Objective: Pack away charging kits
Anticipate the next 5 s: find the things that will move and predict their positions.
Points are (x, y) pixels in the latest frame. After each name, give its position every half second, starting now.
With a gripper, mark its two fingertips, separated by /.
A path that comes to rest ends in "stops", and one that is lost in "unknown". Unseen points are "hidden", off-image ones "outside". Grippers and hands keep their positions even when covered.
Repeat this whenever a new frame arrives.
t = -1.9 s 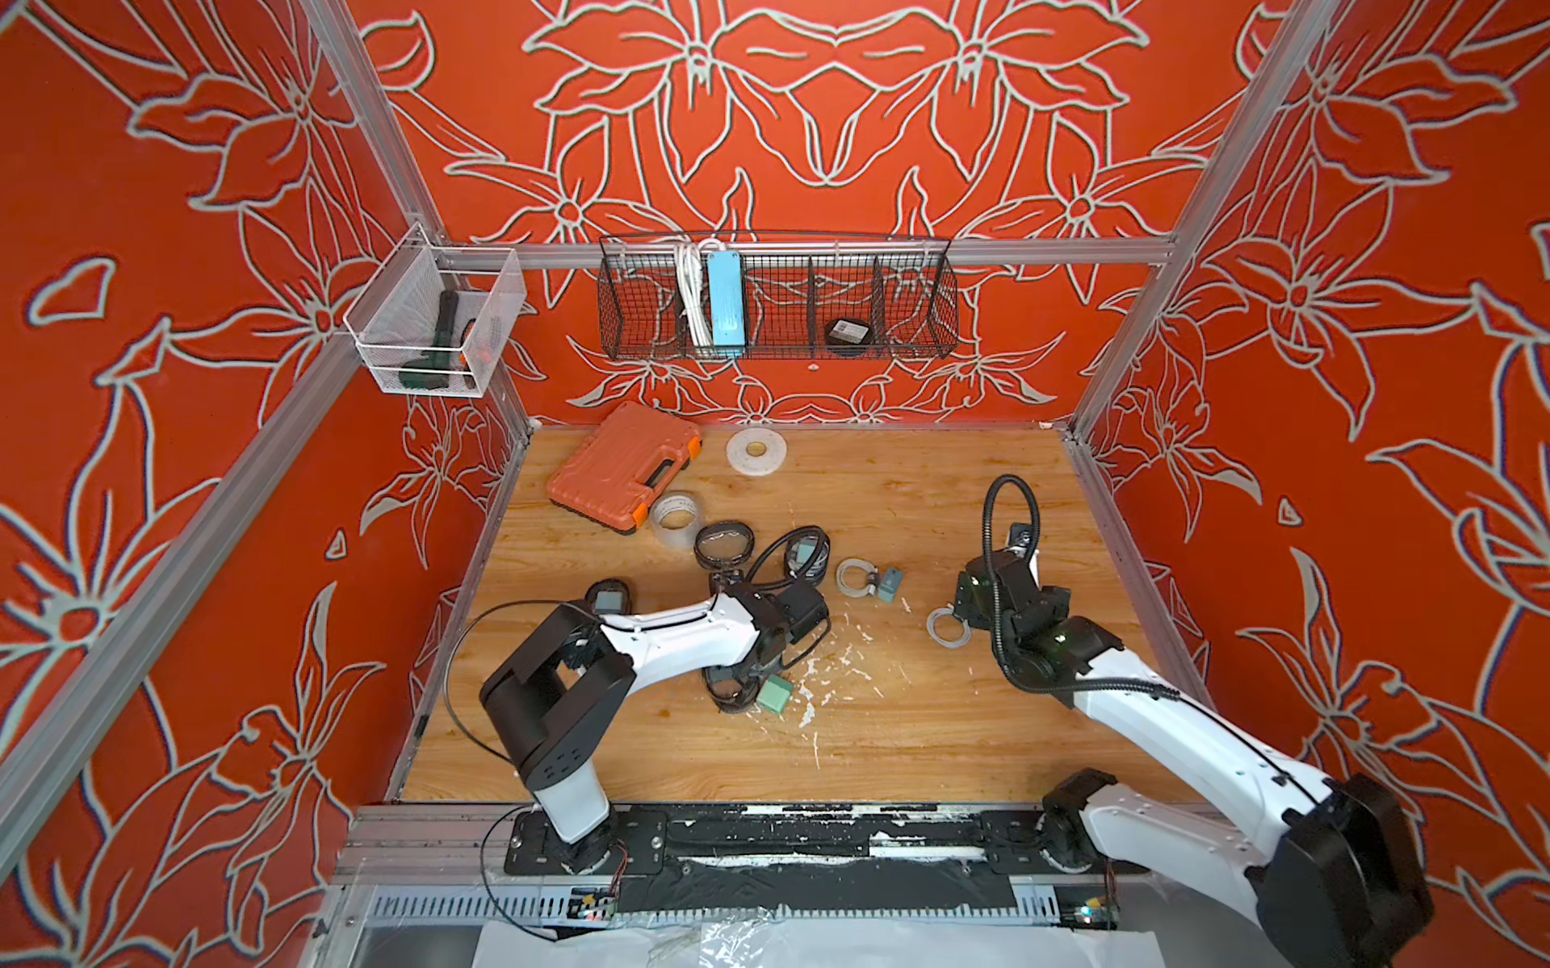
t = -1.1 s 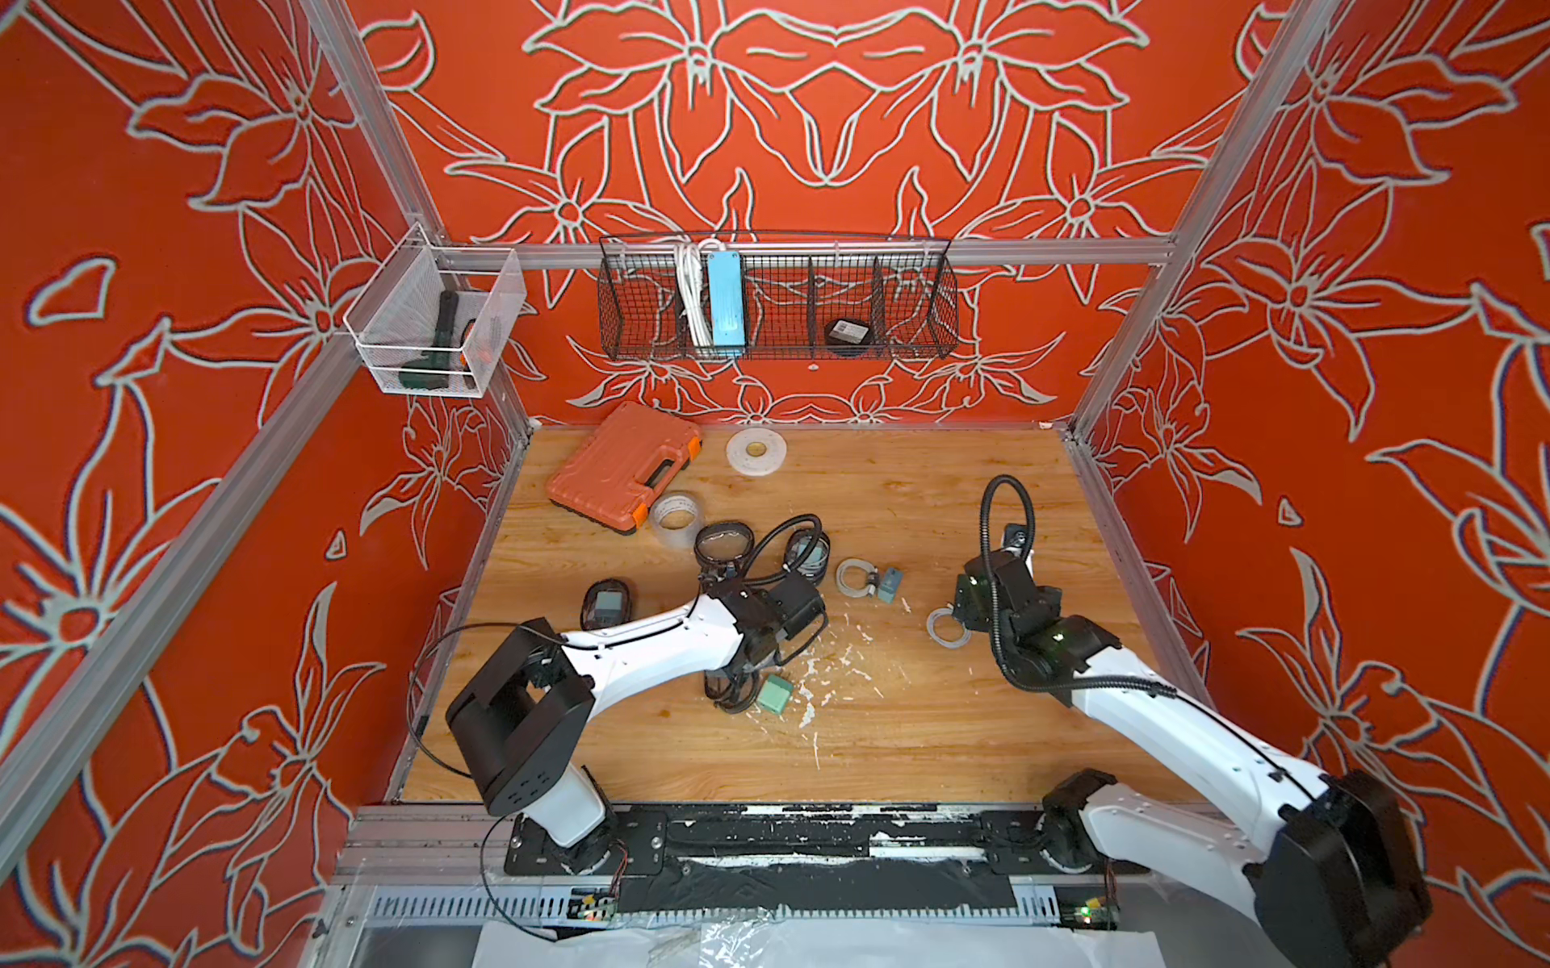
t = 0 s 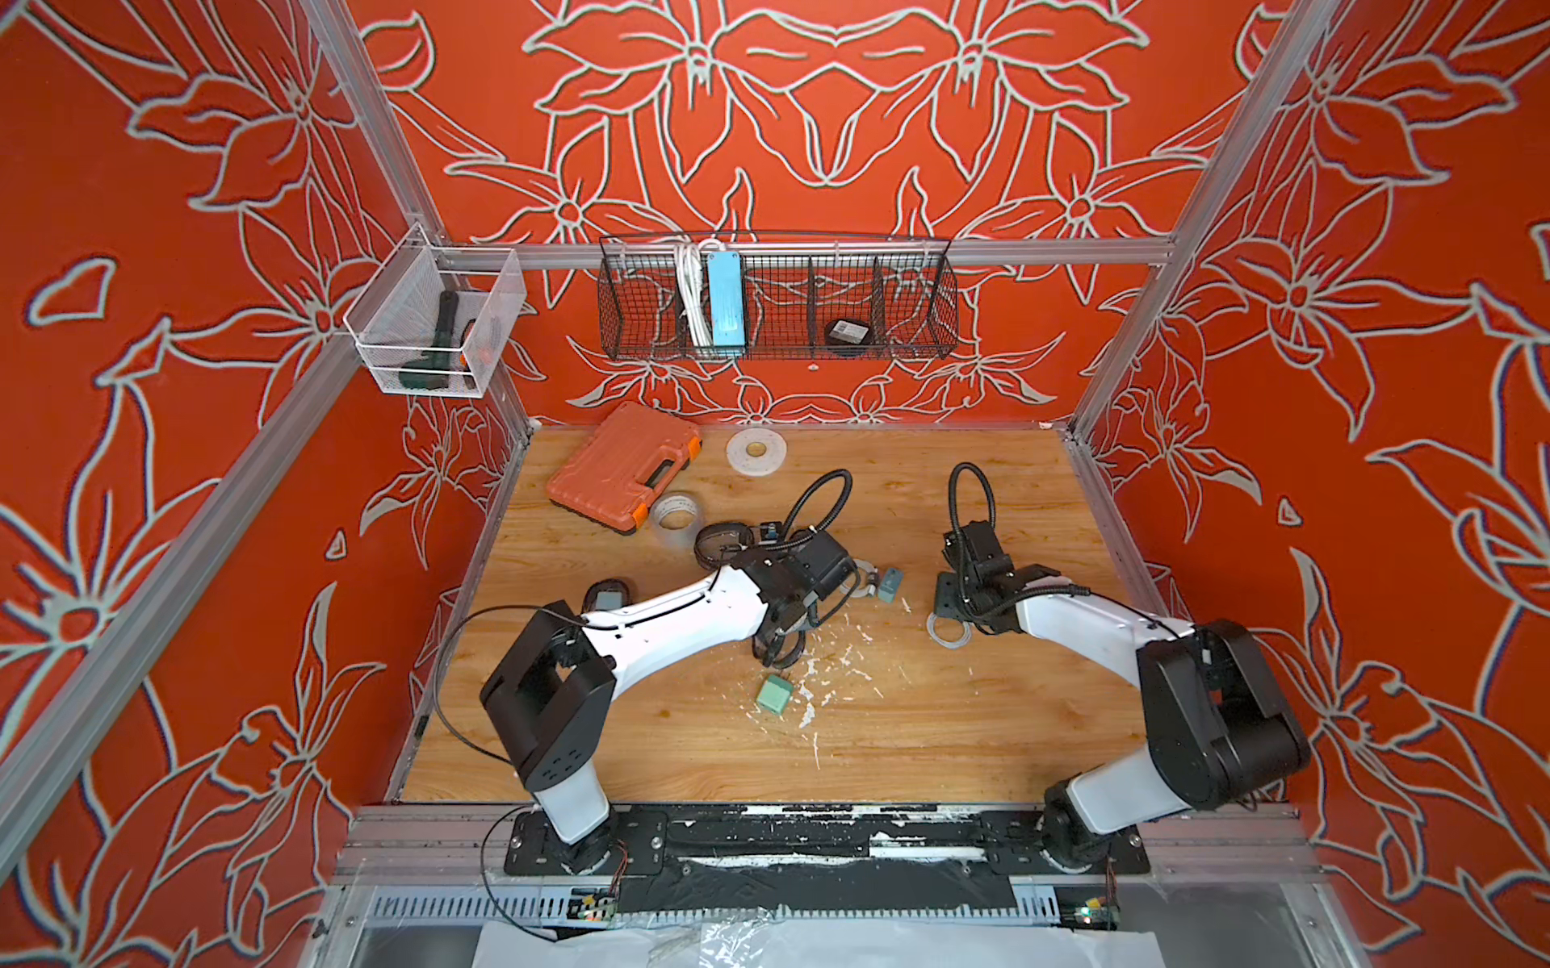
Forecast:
black oval zip case with clear lid: (780, 639) (788, 632) (792, 633) (797, 634) (810, 631) (817, 626) (821, 625) (823, 627) (826, 629) stops
coiled white cable: (947, 627) (945, 626) (939, 625) (925, 623) (876, 620) (842, 622) (828, 625) (826, 629) (828, 632) stops
left gripper: (770, 641)/(782, 636) (775, 635)/(788, 630) (777, 637)/(789, 632) (780, 638)/(792, 633) (794, 636)/(803, 628) (803, 633)/(810, 623) (807, 629)/(814, 620) (809, 629)/(814, 620) (812, 630)/(814, 620) (817, 632)/(817, 623) (823, 636)/(823, 626)
right gripper: (942, 622)/(940, 603) (938, 626)/(936, 608) (935, 629)/(934, 614) (926, 631)/(926, 620) (891, 630)/(891, 620) (855, 631)/(855, 621) (837, 629)/(837, 620) stops

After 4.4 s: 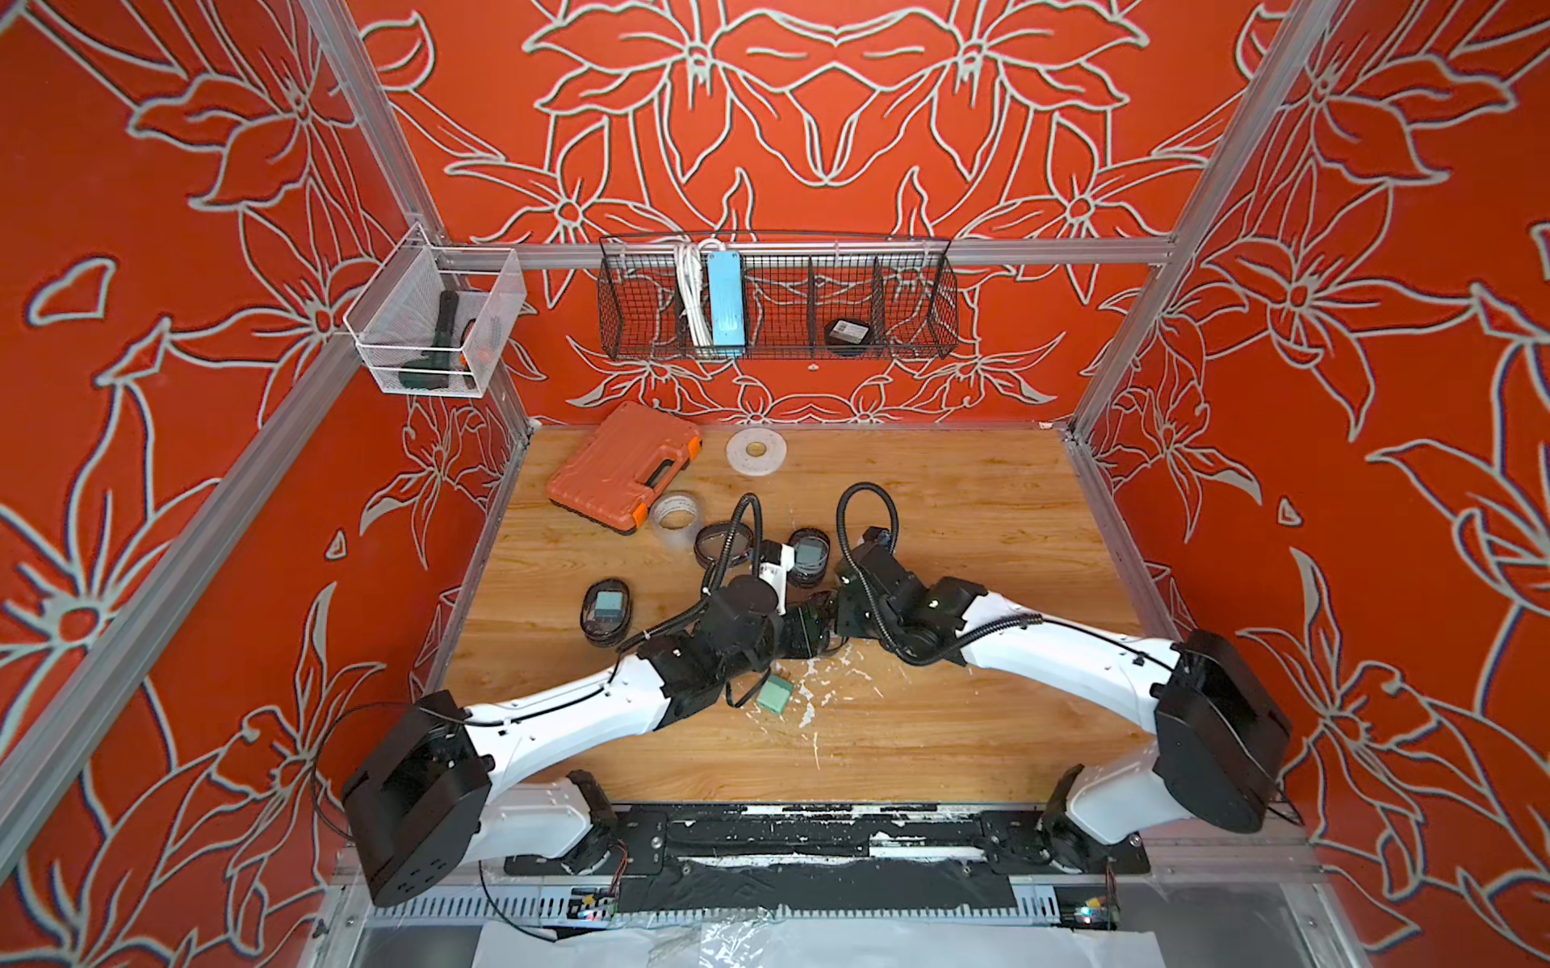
black oval zip case with clear lid: (826, 629) (833, 634) (840, 639) (853, 659) (860, 665) (845, 650) stops
coiled white cable: (828, 632) (836, 639) (843, 646) (856, 661) (860, 663) (846, 648) stops
teal charger block: hidden hidden hidden hidden (886, 583) (886, 583) (886, 583) (889, 585) (886, 598) (865, 622) (845, 646)
left gripper: (816, 632)/(816, 622) (822, 635)/(822, 626) (828, 639)/(828, 629) (839, 650)/(839, 640) (845, 651)/(845, 641) (830, 642)/(830, 632) stops
right gripper: (833, 627)/(833, 617) (839, 630)/(839, 620) (845, 634)/(845, 622) (858, 647)/(856, 633) (889, 641)/(886, 622) (880, 613)/(876, 593) (876, 595)/(871, 576) (883, 596)/(879, 578) (882, 605)/(879, 588) (864, 623)/(859, 607) (846, 640)/(840, 625)

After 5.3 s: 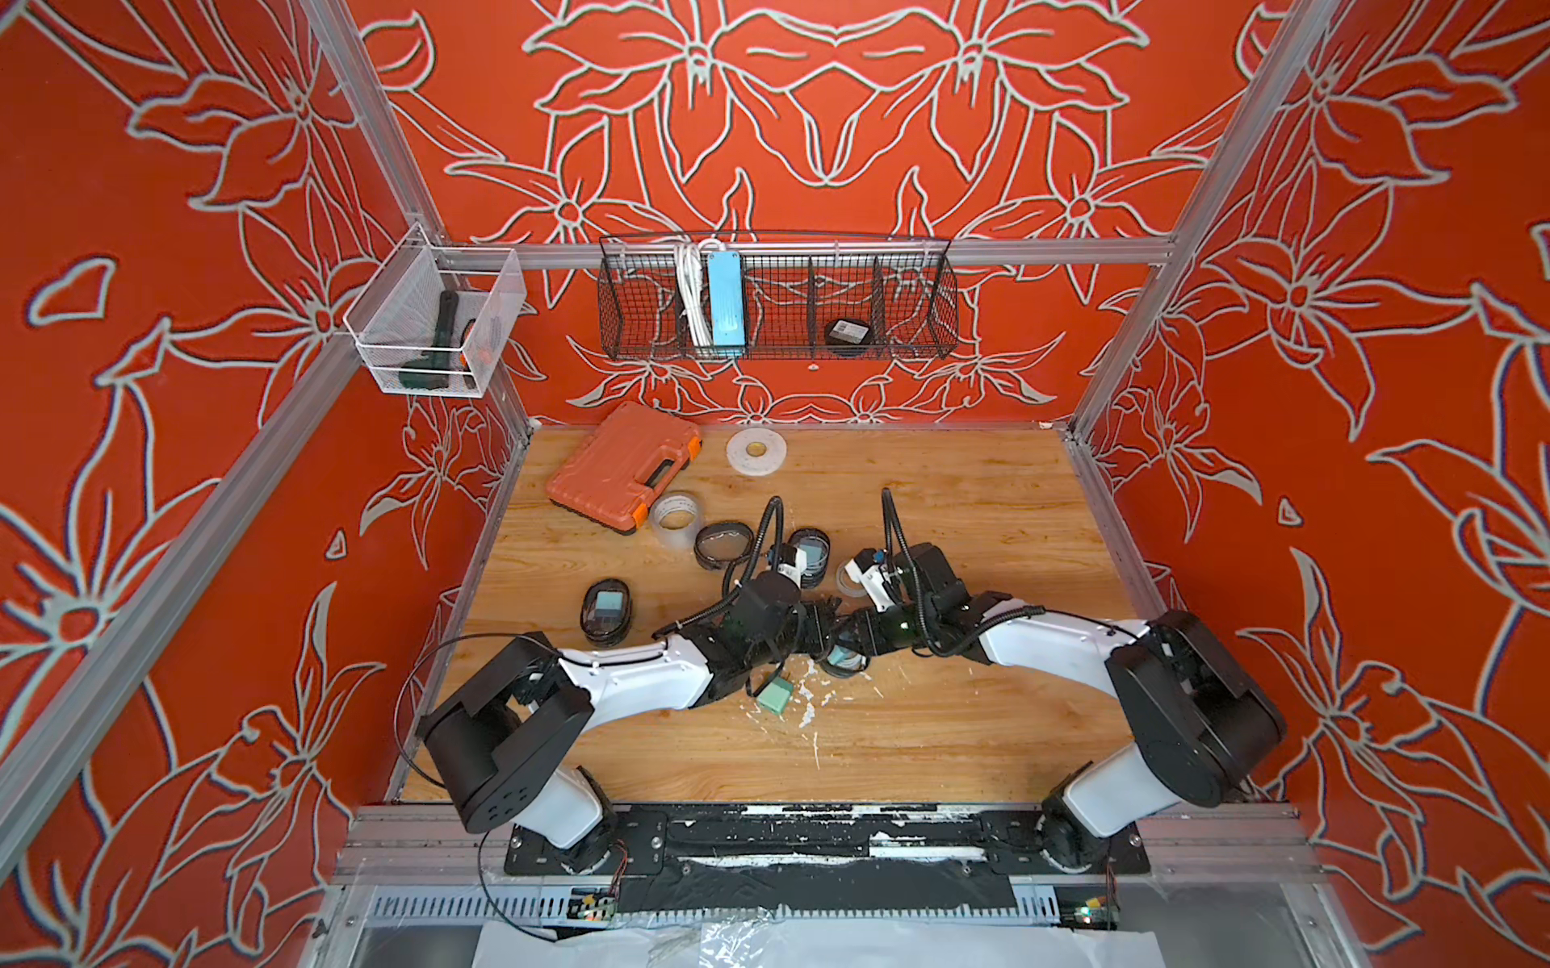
left gripper: (826, 632)/(826, 622) (826, 629)/(826, 620) (826, 629)/(826, 620) (823, 629)/(823, 620) (819, 629)/(819, 620) (819, 629)/(819, 620) (815, 631)/(815, 619) (812, 636)/(811, 615) (804, 641)/(802, 605) (758, 641)/(770, 586) (770, 641)/(782, 595)

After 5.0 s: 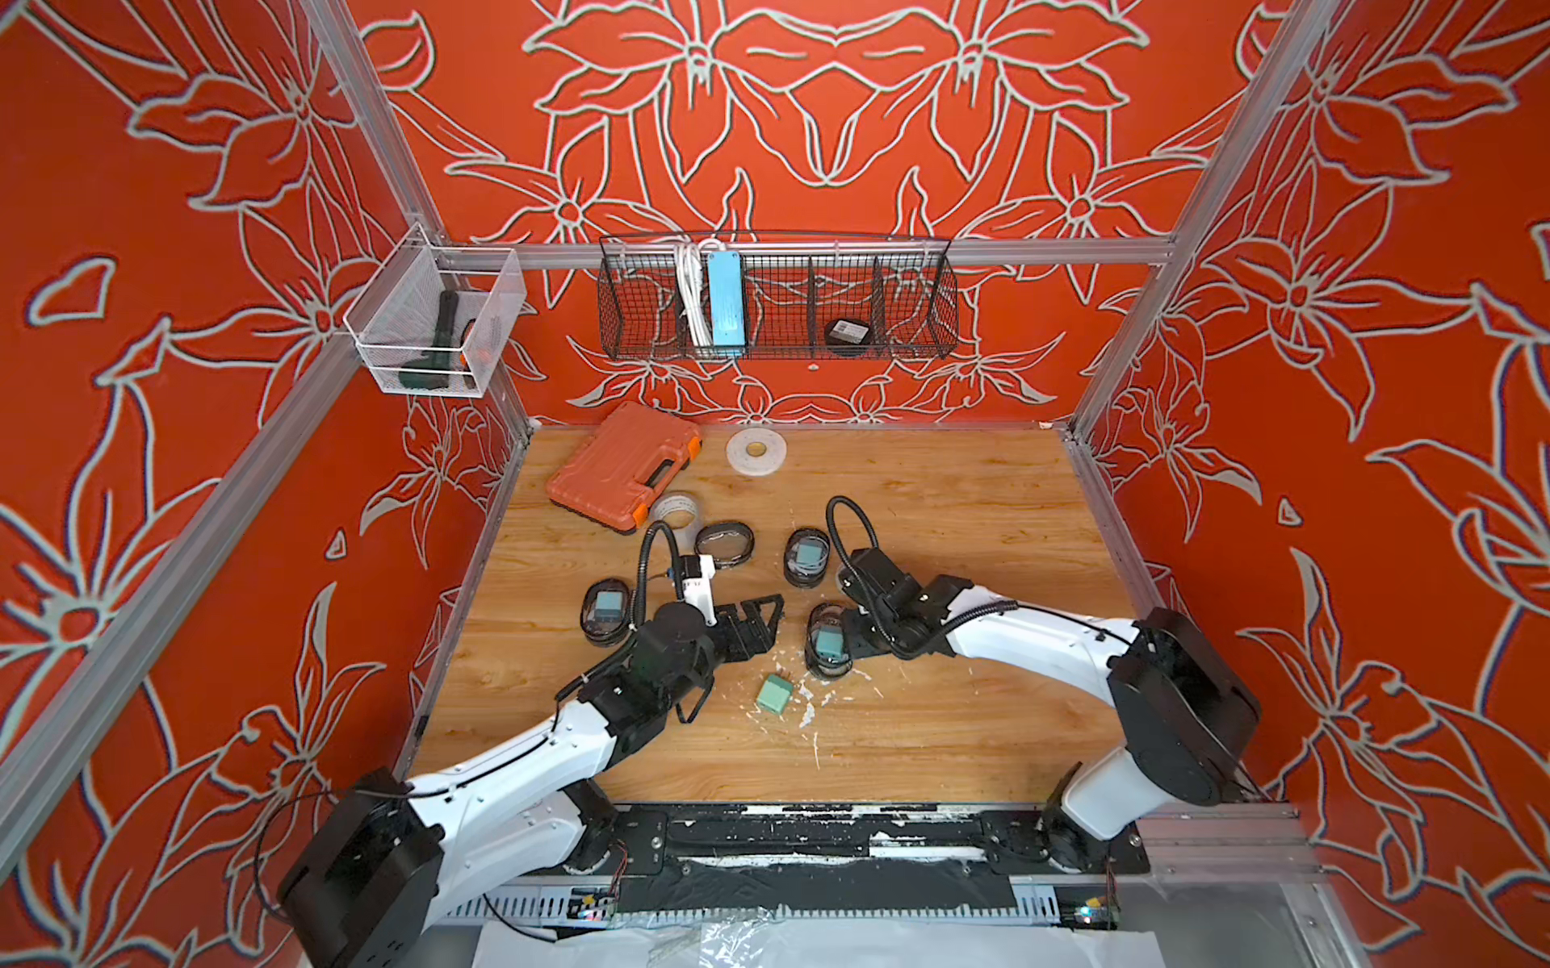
left gripper: (770, 641)/(782, 595) (792, 641)/(804, 605) (811, 644)/(814, 612) (826, 644)/(826, 617) stops

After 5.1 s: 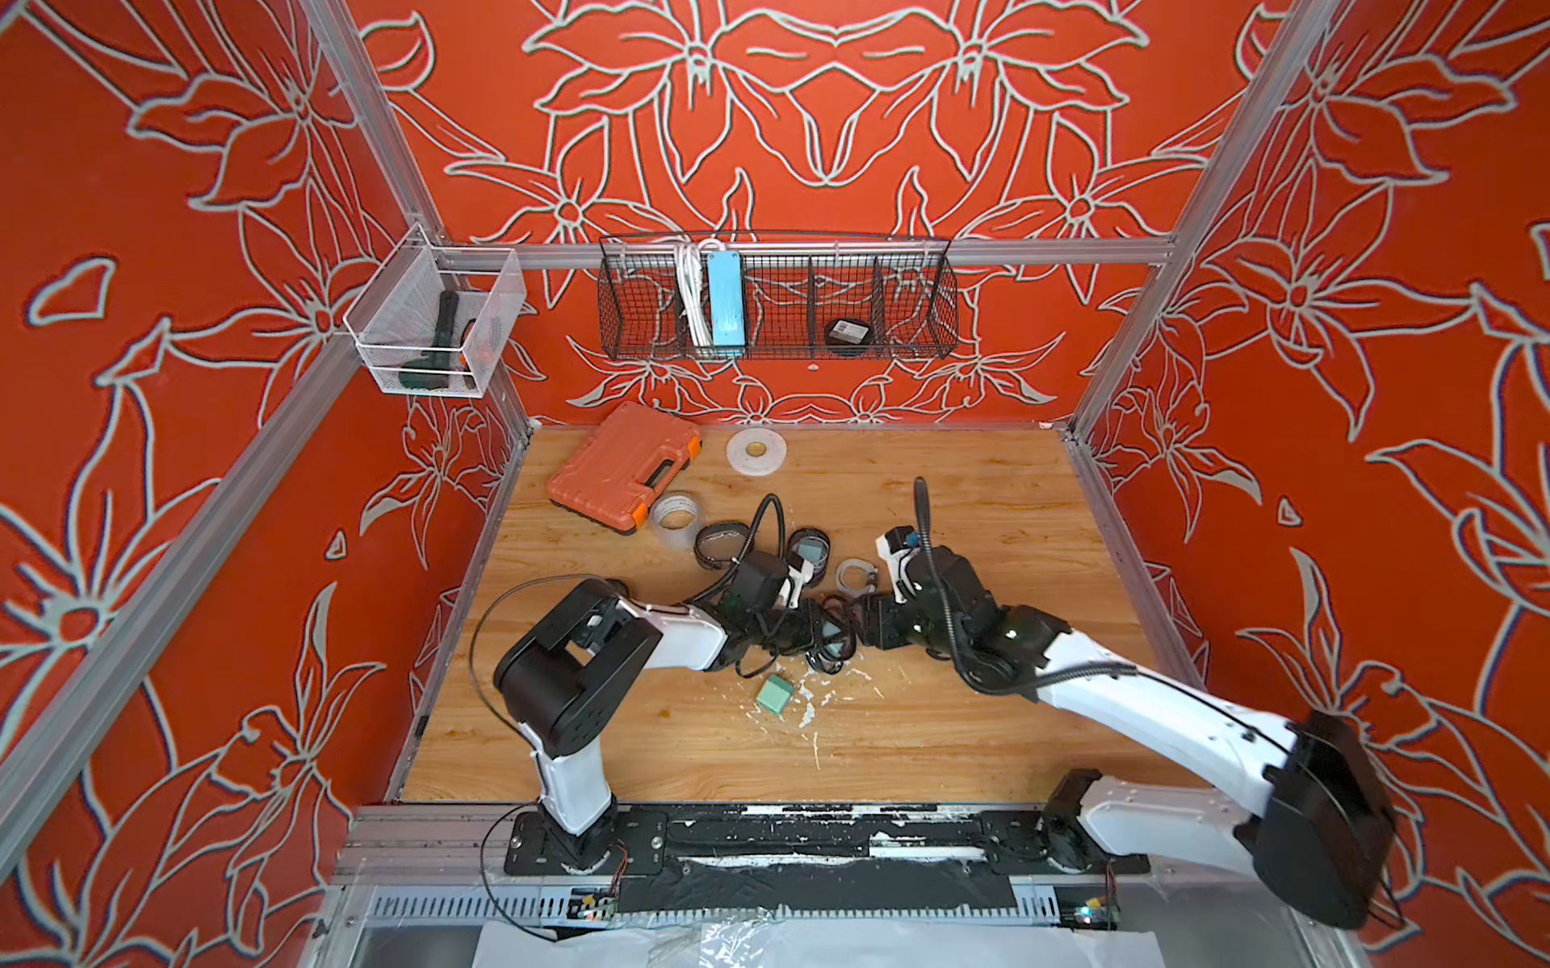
black oval zip case with clear lid: (831, 636) (828, 569) (817, 601) (809, 603) (811, 602) (808, 600) (811, 610) (811, 620) (810, 619) (794, 587) (774, 558)
teal charger block: (831, 634) (826, 576) (809, 611) (800, 608) (802, 608) (799, 606) (803, 619) (804, 630) (803, 627) (790, 598) (772, 573)
left gripper: (826, 632)/(826, 622) (828, 586)/(823, 571) (817, 617)/(815, 602) (812, 615)/(809, 600) (814, 613)/(811, 599) (811, 611)/(808, 597) (812, 621)/(809, 606) (814, 628)/(811, 614) (815, 622)/(811, 607) (800, 588)/(792, 575) (779, 559)/(769, 547)
right gripper: (855, 639)/(850, 603) (872, 617)/(915, 595) (847, 627)/(868, 589) (832, 635)/(848, 593) (827, 627)/(836, 607) (826, 627)/(832, 613) (829, 635)/(834, 625) (828, 643)/(833, 632) (826, 644)/(835, 620) (826, 639)/(844, 604) (798, 627)/(821, 595)

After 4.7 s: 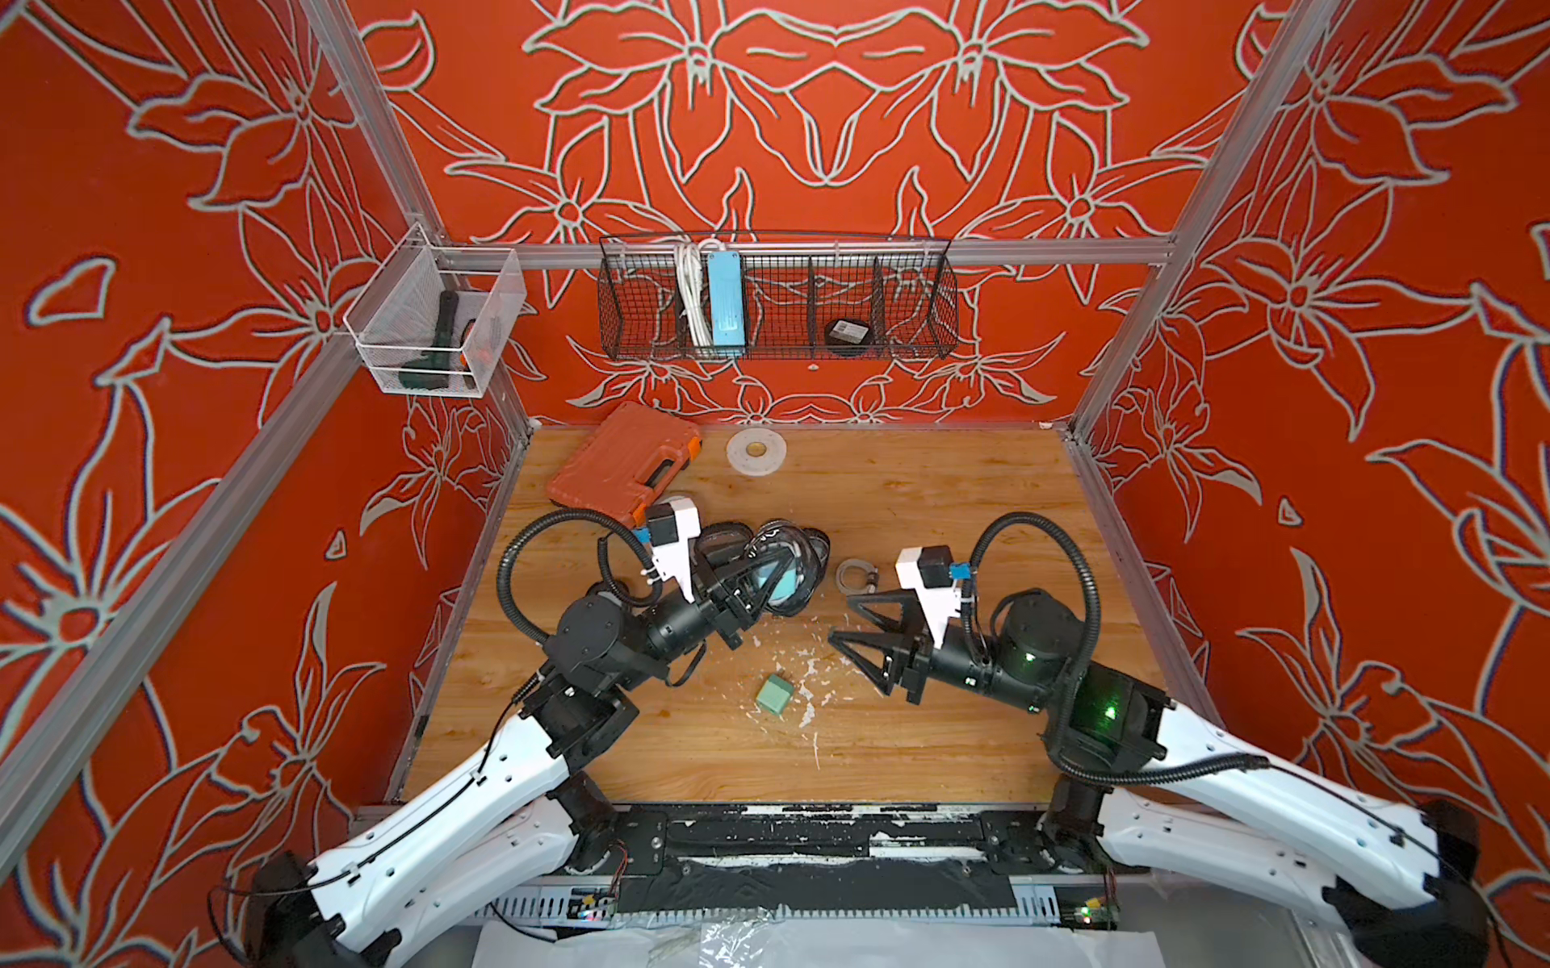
black oval zip case with clear lid: (782, 566) (769, 553) (759, 543) (757, 538) (754, 533) (751, 530) (753, 538) (759, 551) (767, 570) (778, 574) (781, 582)
teal charger block: (780, 581) (766, 567) (757, 557) (755, 552) (751, 546) (751, 544) (753, 553) (759, 566) (765, 584) (774, 587) (777, 594)
left gripper: (790, 569)/(780, 557) (771, 552)/(762, 540) (760, 540)/(751, 528) (759, 535)/(749, 523) (754, 531)/(744, 518) (753, 528)/(744, 516) (755, 536)/(746, 524) (764, 549)/(754, 537) (775, 567)/(765, 555) (785, 572)/(777, 560) (790, 580)/(782, 568)
right gripper: (826, 636)/(848, 598) (779, 621)/(804, 593) (749, 609)/(775, 589) (744, 603)/(769, 583) (739, 593)/(759, 575) (743, 578)/(758, 563) (754, 576)/(766, 561) (779, 570)/(787, 556) (792, 579)/(799, 567) (806, 582)/(811, 572) (813, 588)/(818, 578)

